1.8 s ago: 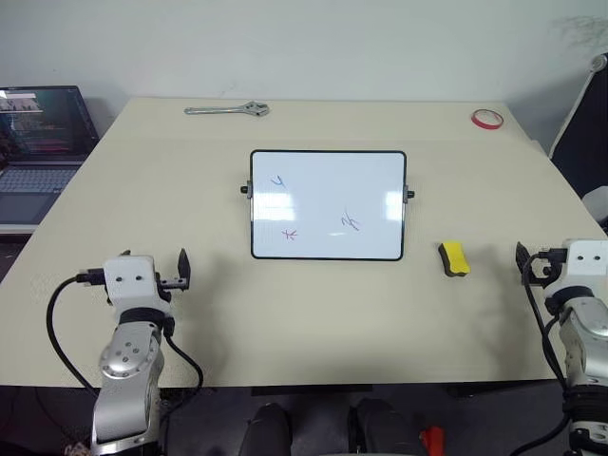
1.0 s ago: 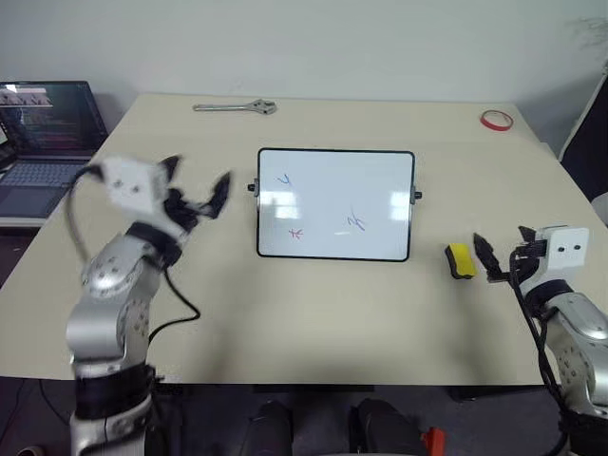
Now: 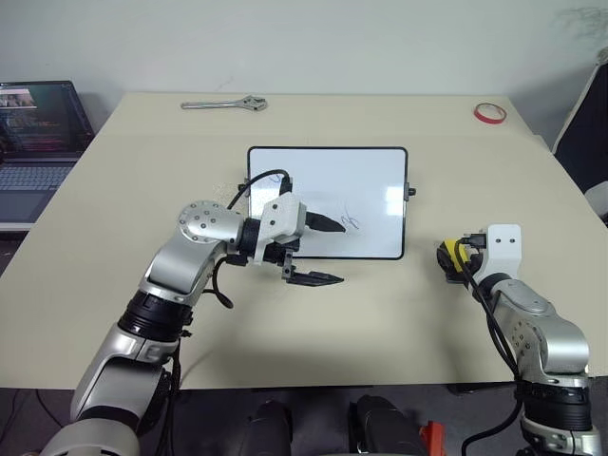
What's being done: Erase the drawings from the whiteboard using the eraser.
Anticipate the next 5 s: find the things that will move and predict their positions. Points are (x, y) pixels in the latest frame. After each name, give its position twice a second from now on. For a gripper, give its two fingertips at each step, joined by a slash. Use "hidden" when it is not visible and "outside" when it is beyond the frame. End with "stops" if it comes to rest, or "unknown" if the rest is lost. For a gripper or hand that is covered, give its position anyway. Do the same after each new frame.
yellow and black eraser: (455, 257) (430, 254) (404, 250) (378, 235) (347, 229) (349, 209) (352, 219) (359, 222) (367, 221) (368, 228) (362, 229)
left gripper: (346, 231)/(344, 280) (315, 231)/(322, 275) (283, 230)/(300, 269) (259, 230)/(284, 265) (265, 231)/(290, 266) (266, 231)/(291, 266) (266, 231)/(291, 266) (268, 232)/(292, 267) (270, 234)/(294, 270) (265, 235)/(289, 270) (238, 230)/(267, 262)
right gripper: (437, 249)/(462, 241) (411, 247)/(434, 239) (384, 245)/(407, 237) (359, 233)/(380, 224) (338, 234)/(351, 220) (342, 217)/(353, 200) (345, 227)/(356, 211) (353, 230)/(362, 213) (362, 229)/(370, 211) (357, 235)/(370, 218) (341, 231)/(363, 219)

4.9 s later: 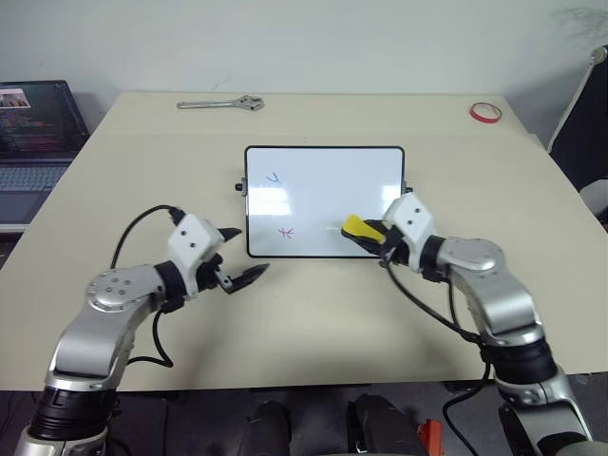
yellow and black eraser: (363, 230) (360, 224) (358, 218) (311, 195) (276, 194) (278, 185) (279, 177) (305, 194) (351, 248) (346, 256) (310, 240)
left gripper: (242, 231)/(270, 264) (222, 225)/(254, 252) (203, 219)/(239, 240) (203, 219)/(240, 240) (212, 224)/(247, 246) (209, 231)/(244, 252) (207, 237)/(241, 259) (207, 246)/(239, 270) (212, 254)/(241, 281) stops
right gripper: (342, 233)/(363, 220) (339, 226)/(361, 214) (335, 219)/(359, 207) (296, 200)/(314, 185) (271, 201)/(281, 185) (267, 191)/(282, 177) (264, 180)/(282, 168) (283, 195)/(308, 185) (329, 248)/(352, 237) (325, 258)/(346, 244) (297, 246)/(311, 230)

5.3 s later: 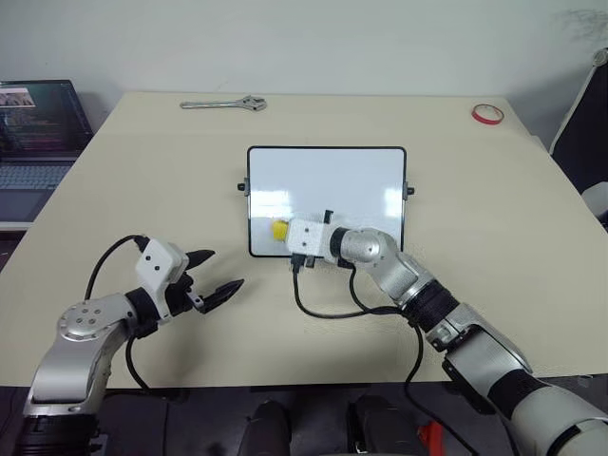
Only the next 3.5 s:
yellow and black eraser: (286, 231) (294, 236) (313, 221) (356, 199) (427, 206) (457, 255) (458, 253) (463, 256)
left gripper: (216, 252)/(244, 279) (221, 252)/(250, 279) (233, 249)/(261, 278) (258, 241)/(282, 275) (306, 239)/(322, 279) (365, 244)/(373, 287) (343, 251)/(356, 290) (244, 237)/(280, 256)
right gripper: (282, 239)/(289, 222) (290, 245)/(295, 227) (306, 228)/(315, 212) (344, 201)/(361, 188) (411, 202)/(435, 195) (441, 246)/(465, 241) (434, 242)/(463, 236) (424, 242)/(463, 235)

